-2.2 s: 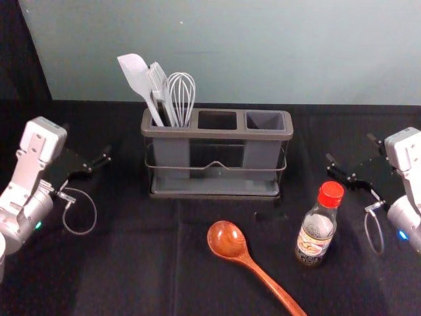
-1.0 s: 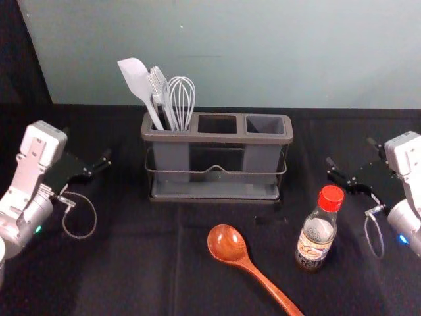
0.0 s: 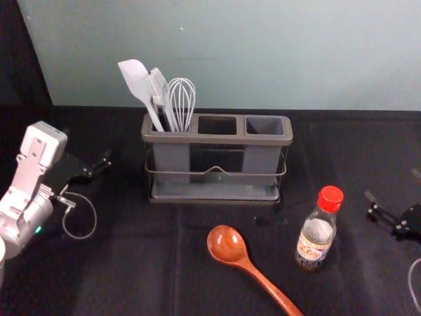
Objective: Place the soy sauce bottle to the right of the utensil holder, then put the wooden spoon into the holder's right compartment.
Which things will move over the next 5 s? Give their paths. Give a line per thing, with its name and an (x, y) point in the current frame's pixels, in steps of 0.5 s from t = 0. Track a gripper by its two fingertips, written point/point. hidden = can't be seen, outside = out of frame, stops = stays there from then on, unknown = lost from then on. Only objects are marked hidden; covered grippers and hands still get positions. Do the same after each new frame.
soy sauce bottle with red cap: (318, 230) (318, 230) (318, 228) (318, 228) (318, 228) (318, 229) (318, 230) (318, 229) (320, 223) (326, 213) (332, 202)
robot's right gripper: (368, 196)/(412, 174) (363, 224)/(402, 197) (331, 223)/(365, 195) (310, 211)/(343, 184) (297, 206)/(329, 179) (296, 207)/(329, 178) (302, 213)/(336, 185) (312, 204)/(332, 188) (319, 194)/(332, 183) (335, 174)/(349, 163) (334, 174)/(348, 163)

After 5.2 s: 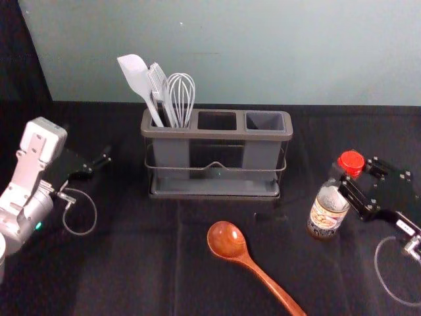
soy sauce bottle with red cap: (334, 198) (325, 179) (318, 169) (312, 161) (307, 159) (303, 156) (304, 152) (303, 156) stops
robot's right gripper: (333, 171)/(347, 160) (323, 148)/(336, 138) (314, 140)/(327, 131) (309, 130)/(322, 122) (304, 128)/(317, 121) (300, 128)/(313, 121) (301, 125)/(313, 118) (299, 127)/(316, 117) (301, 113)/(335, 95) (290, 133)/(325, 109) (251, 225)/(279, 192)

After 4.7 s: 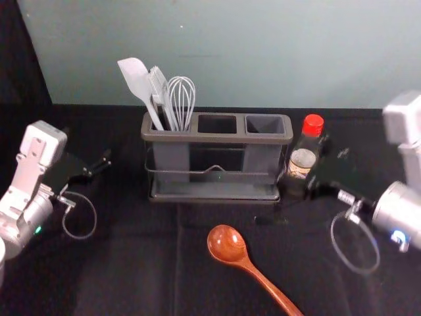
robot's right gripper: (268, 175)/(300, 147) (243, 251)/(268, 216) (240, 257)/(265, 221) (238, 249)/(265, 214) (224, 253)/(253, 220) (217, 258)/(246, 228) (209, 257)/(239, 227) stops

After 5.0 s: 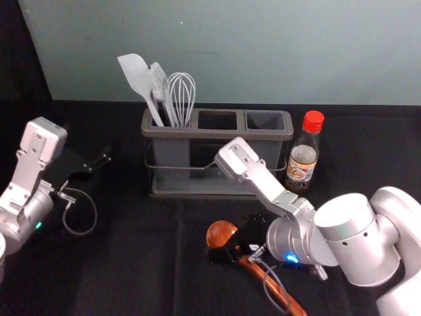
wooden spoon: (250, 264) (250, 265) (250, 267) (254, 267) (260, 267) (280, 266) (304, 253) (320, 229) (327, 225) (329, 220) (339, 193)
robot's right gripper: (208, 256)/(238, 227) (208, 258)/(238, 229) (209, 260)/(238, 231) (209, 256)/(234, 232) (214, 255)/(239, 230) (240, 263)/(265, 237) (264, 241)/(292, 216) (281, 202)/(315, 178) (289, 199)/(324, 177) (289, 198)/(324, 176) (295, 181)/(332, 159)

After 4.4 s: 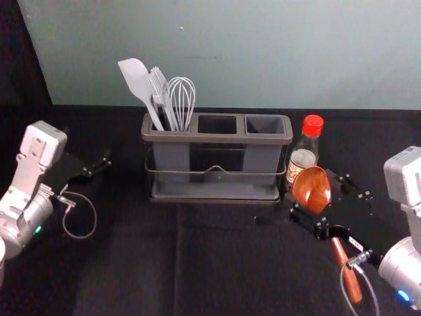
wooden spoon: (327, 225) (337, 198) (347, 171) (356, 139) (350, 107) (333, 83) (311, 62) (286, 43) (269, 34) (264, 52) (260, 83)
robot's right gripper: (289, 198)/(324, 176) (292, 190)/(328, 168) (308, 144)/(351, 123) (328, 106)/(376, 86) (320, 74)/(367, 55) (306, 52)/(347, 35) (286, 27)/(324, 11) (256, 16)/(291, 2) (244, 7)/outside (239, 19)/(274, 8) (236, 54)/(270, 42)

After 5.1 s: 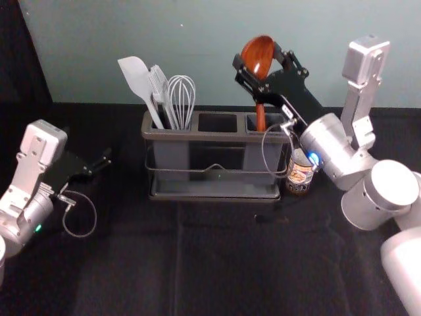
wooden spoon: (260, 90) (259, 104) (259, 117) (256, 120) (254, 123) stops
robot's right gripper: (236, 62)/(269, 50) (238, 87)/(270, 73) (241, 87)/(281, 70) (250, 65)/(295, 47) (270, 110)/(316, 89) (300, 181)/(346, 159) (345, 178)/(393, 160) (346, 149)/(389, 132) (331, 128)/(372, 112) stops

